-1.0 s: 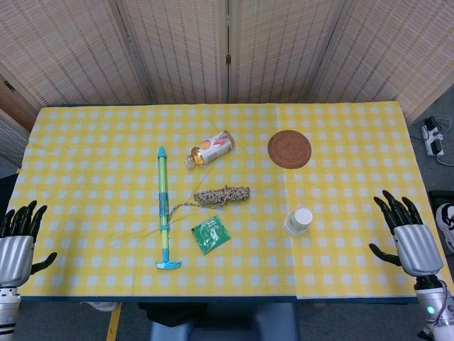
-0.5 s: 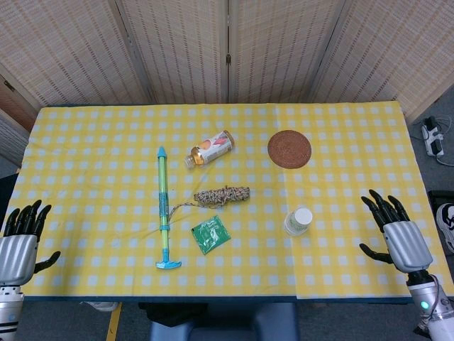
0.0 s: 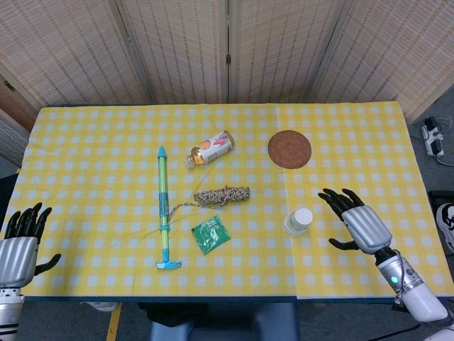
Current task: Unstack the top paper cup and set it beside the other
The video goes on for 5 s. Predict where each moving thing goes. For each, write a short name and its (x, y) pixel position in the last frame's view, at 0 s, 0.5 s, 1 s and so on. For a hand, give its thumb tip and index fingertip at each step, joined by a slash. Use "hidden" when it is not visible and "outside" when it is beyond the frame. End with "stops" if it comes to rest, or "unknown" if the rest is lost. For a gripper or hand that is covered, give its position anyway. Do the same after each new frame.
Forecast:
white paper cup: (299, 221) (299, 221) (299, 221) (299, 221) (298, 220) (301, 216) (289, 215) (273, 221) (269, 222) (267, 222) (265, 225)
right robot hand: (329, 240)/(319, 194) (309, 229)/(295, 197) (306, 229)/(292, 204) (306, 225)/(294, 204) (306, 224)/(296, 206) (310, 222)/(299, 202) (300, 222)/(288, 202) (283, 226)/(270, 207) (277, 226)/(265, 208) (277, 226)/(264, 207) (290, 217)/(277, 190)

